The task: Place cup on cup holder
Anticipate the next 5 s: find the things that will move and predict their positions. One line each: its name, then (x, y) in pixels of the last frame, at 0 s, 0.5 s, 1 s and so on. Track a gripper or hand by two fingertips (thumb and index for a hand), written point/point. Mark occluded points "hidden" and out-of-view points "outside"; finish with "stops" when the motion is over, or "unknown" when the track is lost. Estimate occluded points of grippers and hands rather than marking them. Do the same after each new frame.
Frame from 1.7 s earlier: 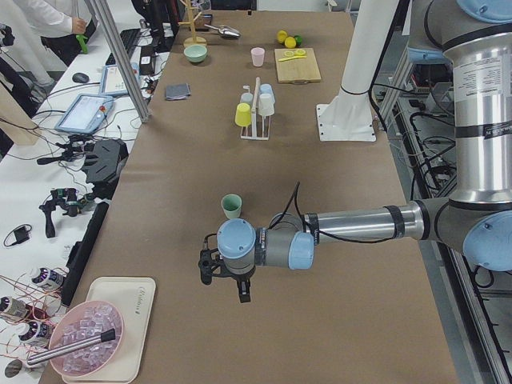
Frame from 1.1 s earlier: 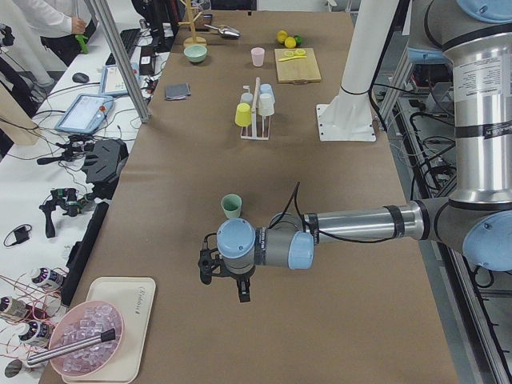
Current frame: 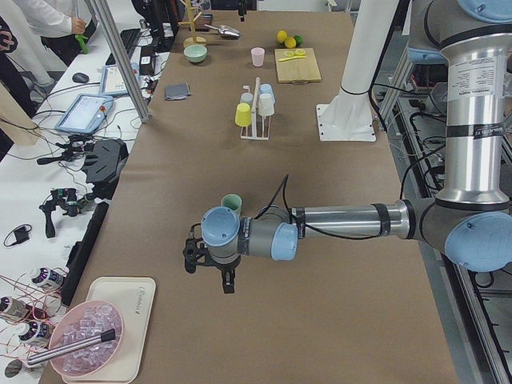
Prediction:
robot's left gripper: (231, 286)/(230, 257) (213, 266)/(213, 239) (203, 243)/(203, 218) (184, 231)/(185, 207) (170, 211)/(173, 190) (171, 189)/(173, 171) (182, 192)/(185, 177) (187, 197)/(193, 183) (194, 192)/(204, 178) (196, 191)/(207, 175) (208, 196)/(219, 181)
robot's right gripper: (242, 20)/(244, 14) (236, 28)/(238, 21) (225, 40)/(227, 33) (229, 52)/(230, 44) (237, 55)/(238, 48) (242, 58)/(243, 50) (247, 61)/(248, 54) (249, 61)/(249, 54) (251, 62)/(251, 54) stops

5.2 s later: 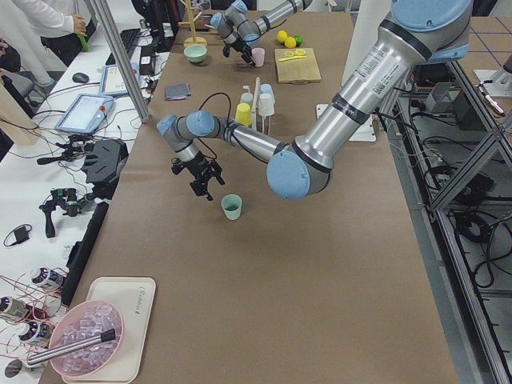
green cup: (231, 206) (231, 206) (231, 206) (231, 206) (231, 206) (231, 206) (232, 207) (233, 207) (234, 208) (222, 201) (210, 195)
pink cup: (258, 57) (258, 57) (258, 57) (258, 57) (257, 56) (253, 53) (246, 47) (240, 40) (234, 33) stops
robot's left gripper: (212, 200)/(223, 185) (214, 206)/(226, 191) (218, 211)/(230, 197) (218, 215)/(231, 201) (221, 215)/(233, 201) (223, 217)/(236, 203) (225, 217)/(237, 203) (228, 220)/(240, 206) (232, 220)/(241, 210) (227, 218)/(235, 207) (213, 209)/(220, 197)
robot's right gripper: (254, 64)/(254, 57) (257, 64)/(256, 57) (259, 64)/(258, 58) (259, 63)/(259, 58) (258, 63)/(258, 57) (253, 59)/(253, 54) (245, 52)/(245, 48) (236, 42)/(236, 39) (233, 37)/(232, 35) stops

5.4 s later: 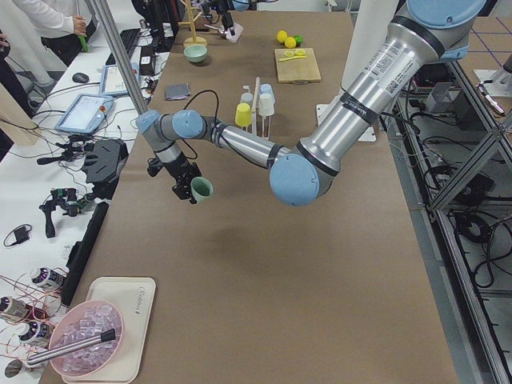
green cup: (200, 190) (185, 180) (170, 170) (159, 156) (157, 128) (163, 102) (177, 87) (192, 73) (211, 74) (231, 78) (243, 82)
person's hand: (82, 18)/(86, 24) (80, 22)/(82, 27) (78, 26)/(79, 31) (74, 30)/(73, 35) (64, 33)/(63, 38) (59, 34)/(57, 40) (63, 33)/(61, 38) (67, 31)/(64, 37) stops
robot's left gripper: (197, 204)/(204, 192) (177, 195)/(184, 183) (160, 184)/(166, 171) (145, 168)/(152, 155) (143, 138)/(151, 124) (149, 108)/(158, 94) (162, 90)/(171, 77) (181, 79)/(189, 65) (206, 82)/(213, 68) (225, 87)/(232, 73) (237, 88)/(243, 74)
robot's right gripper: (233, 35)/(231, 37) (234, 36)/(231, 40) (234, 35)/(231, 41) (235, 33)/(231, 40) (239, 32)/(234, 41) (240, 30)/(235, 40) (238, 32)/(233, 42) (240, 34)/(234, 45) stops

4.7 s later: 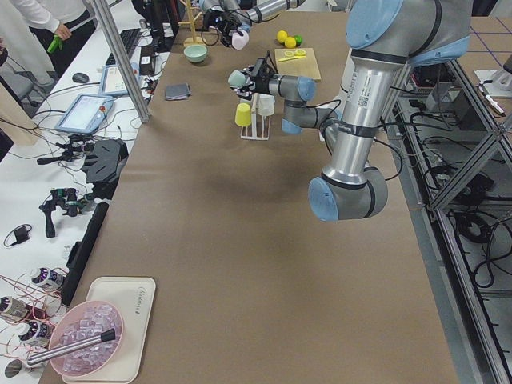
green cup: (238, 80) (245, 83) (252, 85) (255, 88) (255, 91) (256, 94) (258, 95) (259, 97) (258, 98) (257, 99) (259, 104)
robot's left gripper: (230, 87)/(236, 74) (241, 89)/(247, 75) (247, 93)/(253, 79) (248, 95)/(253, 81) (247, 99)/(252, 85) (249, 100)/(254, 87) (252, 102)/(256, 89) (251, 104)/(255, 91) stops

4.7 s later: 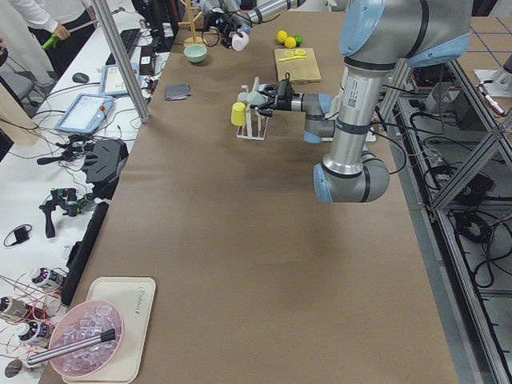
green cup: (257, 99) (260, 107) (263, 115) stops
pink cup: (240, 41) (240, 41) (240, 42) (240, 43) (240, 45) (240, 47) (241, 53) (242, 59) (243, 62) (244, 65) (246, 69)
robot's left gripper: (250, 106)/(253, 94) (249, 108)/(254, 91) (247, 104)/(251, 86) (231, 96)/(237, 78) (210, 97)/(218, 80) (194, 115)/(203, 98) (179, 132)/(188, 115) (168, 149)/(176, 132) (166, 169)/(173, 150) (167, 188)/(174, 168) (174, 211)/(182, 190)
robot's right gripper: (243, 37)/(237, 49) (243, 37)/(237, 49) (243, 38)/(237, 49) (244, 39)/(237, 51) (245, 37)/(238, 50) (245, 43)/(237, 55) (246, 49)/(239, 62) (250, 55)/(242, 67) (252, 59)/(244, 72) stops

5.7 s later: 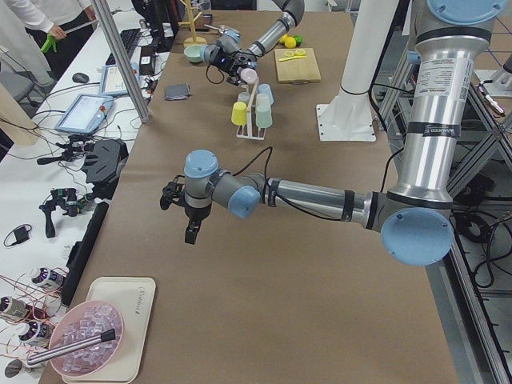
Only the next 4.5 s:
pink cup: (248, 76) (248, 77) (247, 79) (247, 82) (246, 86) stops
robot's left gripper: (190, 240)/(199, 218) (201, 261)/(208, 238) (216, 283)/(222, 257) (222, 290)/(227, 264) (231, 292)/(234, 265) (236, 291)/(237, 264) (235, 289)/(237, 263) (236, 291)/(237, 264) (239, 291)/(240, 264) (234, 290)/(236, 263)
robot's right gripper: (255, 69)/(248, 82) (255, 71)/(248, 84) (254, 73)/(247, 85) (254, 73)/(247, 86) (254, 72)/(246, 87) (253, 71)/(244, 87) (246, 64)/(237, 80) (240, 53)/(230, 67) (238, 40)/(227, 54) (247, 33)/(237, 47)

